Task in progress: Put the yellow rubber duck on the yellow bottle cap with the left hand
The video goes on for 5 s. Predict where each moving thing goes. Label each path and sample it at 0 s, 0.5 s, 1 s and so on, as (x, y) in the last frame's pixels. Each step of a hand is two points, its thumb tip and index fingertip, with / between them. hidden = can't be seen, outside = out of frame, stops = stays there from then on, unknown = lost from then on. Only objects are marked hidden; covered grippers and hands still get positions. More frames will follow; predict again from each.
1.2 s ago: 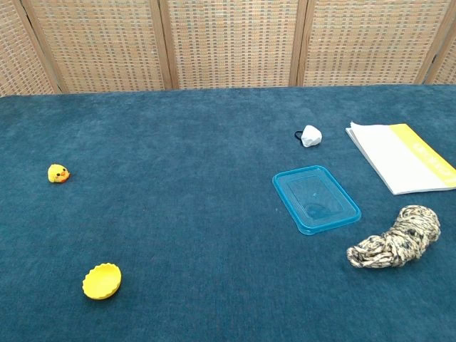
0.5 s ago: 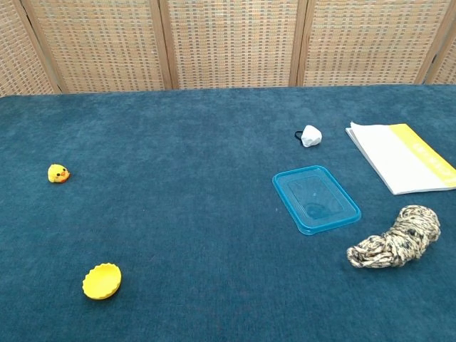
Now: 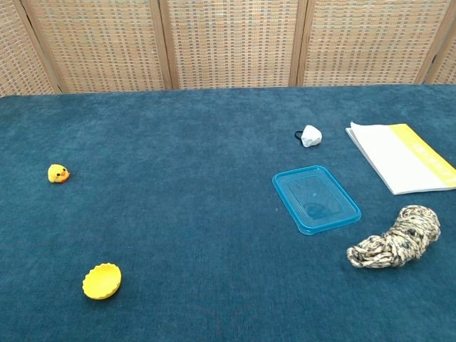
yellow rubber duck: (58, 174) (58, 174) (58, 174) (58, 174) (58, 174) (58, 174) (58, 175) (55, 177) (57, 171) (69, 172) (81, 208)
five-fingered robot hand: outside outside outside (0, 162)/(19, 134) (24, 170)/(43, 146) (41, 177)/(57, 155) (51, 183)/(65, 164) (53, 185)/(64, 172) (54, 178)/(66, 165) (66, 180)/(80, 166) (73, 219)/(96, 202)

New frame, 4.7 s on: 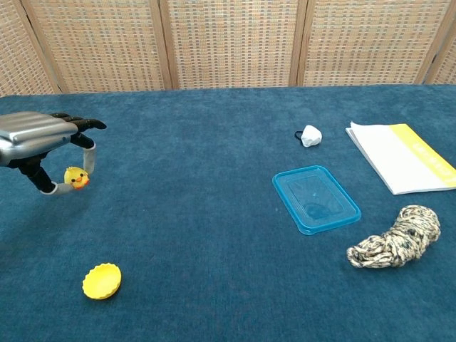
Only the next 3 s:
yellow rubber duck: (76, 178) (84, 229) (92, 257) (99, 275) (101, 280) stops
five-fingered robot hand: (72, 187)/(88, 172) (73, 241)/(100, 222) (80, 269)/(109, 250) (84, 287)/(122, 263) (83, 279)/(143, 229) outside outside

